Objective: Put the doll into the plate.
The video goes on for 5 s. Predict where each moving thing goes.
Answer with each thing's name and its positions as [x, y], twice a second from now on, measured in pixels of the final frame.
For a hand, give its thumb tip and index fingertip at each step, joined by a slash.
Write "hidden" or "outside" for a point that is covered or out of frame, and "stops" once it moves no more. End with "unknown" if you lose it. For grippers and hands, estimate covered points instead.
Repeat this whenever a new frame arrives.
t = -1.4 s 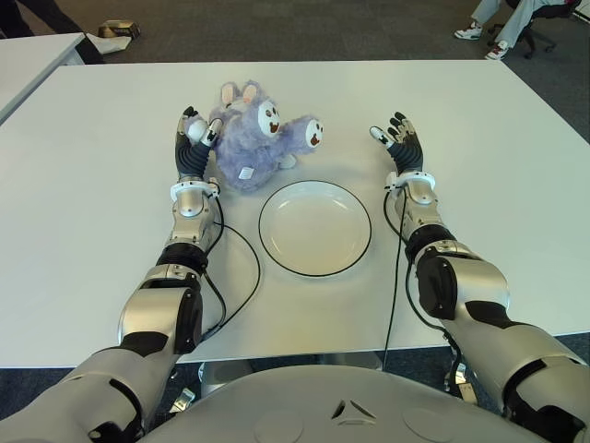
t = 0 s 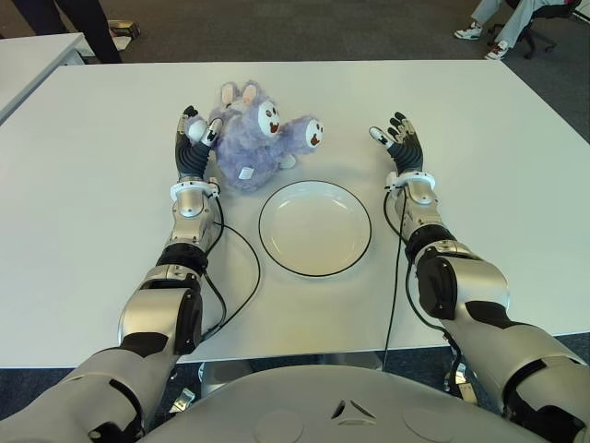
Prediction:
human hand: outside outside outside outside outside [1, 74]/[6, 78] [3, 42]/[13, 48] outside outside outside outside

